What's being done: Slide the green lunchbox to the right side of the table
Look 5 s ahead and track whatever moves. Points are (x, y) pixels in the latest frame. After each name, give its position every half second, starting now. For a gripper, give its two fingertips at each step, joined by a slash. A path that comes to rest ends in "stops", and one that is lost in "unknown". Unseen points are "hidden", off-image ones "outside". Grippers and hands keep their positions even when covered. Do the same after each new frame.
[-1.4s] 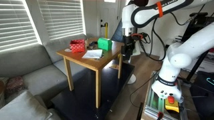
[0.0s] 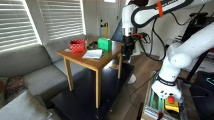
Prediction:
gripper: (131, 55)/(125, 58) (123, 50)/(117, 52) (110, 45)/(102, 47) (104, 44)/(94, 44) (104, 44)/(94, 45) (104, 44)/(94, 44) (103, 46)/(95, 43) (103, 46)/(96, 43) (106, 47)/(99, 45) (107, 46)/(100, 45) (108, 45)/(100, 44)

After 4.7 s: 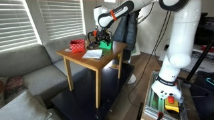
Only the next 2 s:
gripper: (108, 46)/(100, 45) (109, 44)/(101, 44) (110, 43)/(103, 44) (110, 44)/(103, 44) (113, 40)/(105, 41)

